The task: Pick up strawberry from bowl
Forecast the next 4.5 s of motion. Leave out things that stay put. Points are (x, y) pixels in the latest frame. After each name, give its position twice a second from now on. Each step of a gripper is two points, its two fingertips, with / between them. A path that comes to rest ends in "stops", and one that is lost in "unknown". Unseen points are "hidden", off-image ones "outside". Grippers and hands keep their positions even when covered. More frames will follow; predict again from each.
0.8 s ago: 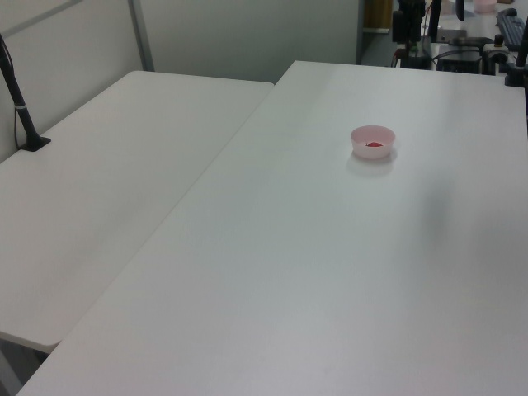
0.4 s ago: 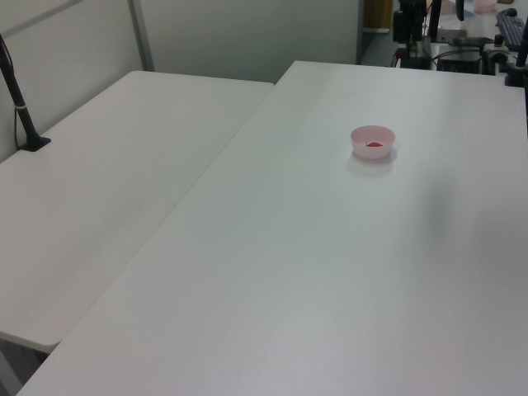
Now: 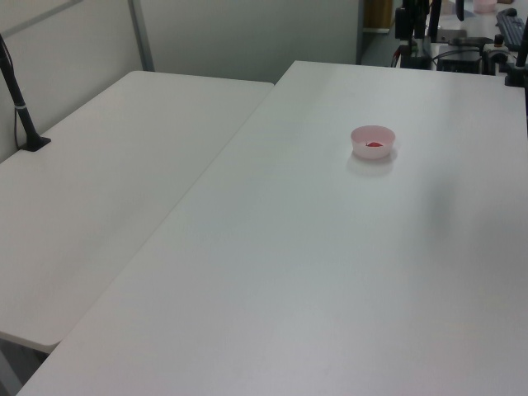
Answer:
red strawberry: (374, 148) (374, 148) (374, 148) (374, 148) (374, 148) (374, 148) (374, 139) (362, 133) (350, 175) (342, 193)
gripper: (419, 39)/(406, 55) (412, 36)/(400, 52) (392, 68)/(386, 83) (383, 108)/(380, 121) (376, 130)/(372, 143) (375, 142)/(371, 153) (374, 137)/(372, 145) (362, 127)/(358, 135) (348, 172)/(343, 182) (349, 156)/(341, 173)

